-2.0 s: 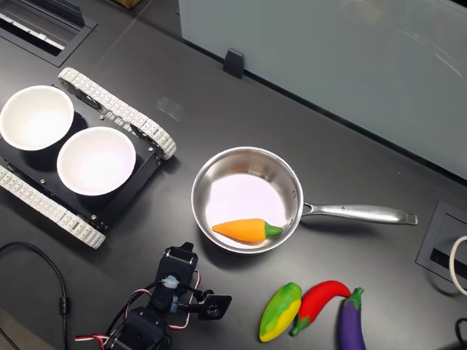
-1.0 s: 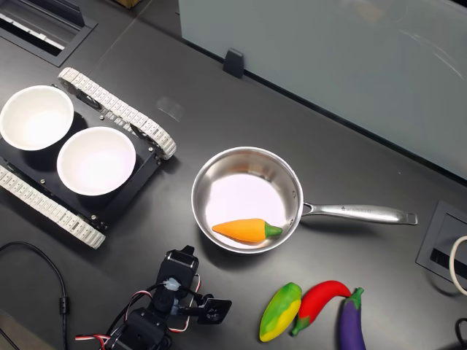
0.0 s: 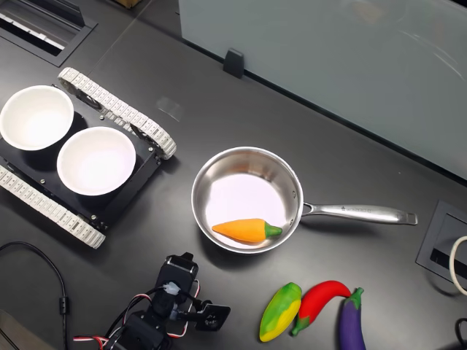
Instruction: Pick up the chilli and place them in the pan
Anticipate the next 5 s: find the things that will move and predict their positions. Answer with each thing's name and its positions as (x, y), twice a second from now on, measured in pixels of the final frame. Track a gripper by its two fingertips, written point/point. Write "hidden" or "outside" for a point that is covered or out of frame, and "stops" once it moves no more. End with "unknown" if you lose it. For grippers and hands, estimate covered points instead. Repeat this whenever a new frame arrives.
black robot gripper: (189, 254)/(186, 260) (187, 256)/(184, 262) (184, 251)/(181, 258) (190, 245)/(187, 252) (219, 240)/(215, 247) (259, 247)/(255, 253) (302, 268)/(297, 274) (333, 287)/(327, 293) (350, 304)/(345, 310) (358, 310)/(350, 322) (362, 303)/(350, 328)

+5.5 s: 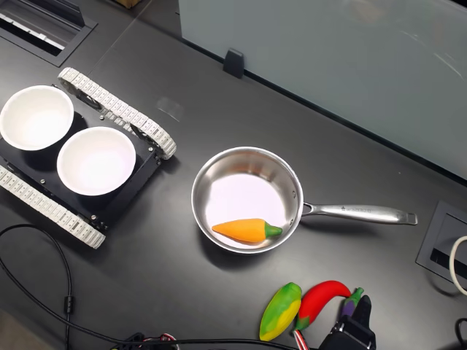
red chilli pepper: (318, 301) (318, 301) (318, 301) (318, 301) (318, 301) (318, 301) (318, 301) (317, 301) (316, 300) (320, 311) (323, 323)
purple eggplant: (352, 325) (352, 325) (352, 325) (352, 325) (352, 325) (352, 325) (352, 325) (352, 326) (352, 328) (354, 337) (355, 345)
black robot gripper: (366, 297)/(350, 333) (361, 291)/(346, 337) (350, 292)/(339, 339) (339, 291)/(334, 336) (331, 286)/(331, 330) (323, 280)/(328, 323) (317, 281)/(326, 320) (313, 284)/(325, 318) (311, 286)/(324, 316) (317, 296)/(324, 324) (323, 306)/(325, 333)

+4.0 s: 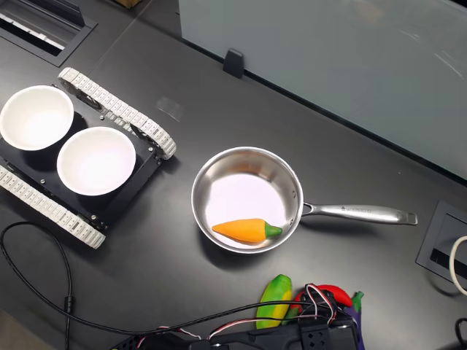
red chilli pepper: (316, 300) (320, 311) (323, 323) (337, 319) (352, 315) (351, 294) (344, 269) (315, 230) (281, 200) (255, 189) (247, 187)
purple eggplant: (352, 328) (354, 337) (355, 345) stops
black robot gripper: (311, 286)/(324, 316) (317, 296)/(324, 324) (323, 306)/(325, 333) (341, 306)/(336, 330) (360, 305)/(348, 326) (361, 284)/(348, 304) (356, 260)/(342, 279) (324, 220)/(313, 240) (286, 188)/(278, 208) (260, 176)/(254, 195) (254, 169)/(246, 194)

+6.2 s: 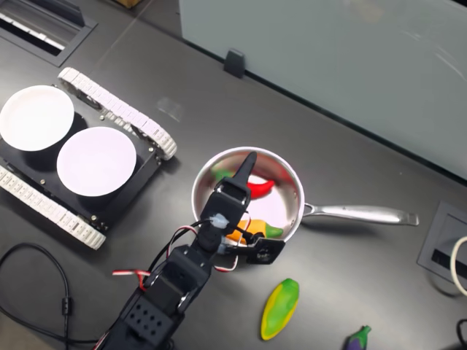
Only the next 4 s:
red chilli pepper: (243, 187) (244, 191) (246, 196) stops
black robot gripper: (254, 152)/(240, 197) (226, 173)/(215, 216) (199, 193)/(190, 235) (181, 211)/(174, 250) (178, 224)/(173, 256) (179, 237)/(175, 256) (182, 248)/(179, 255) (184, 253)/(181, 258) (185, 253)/(182, 259)

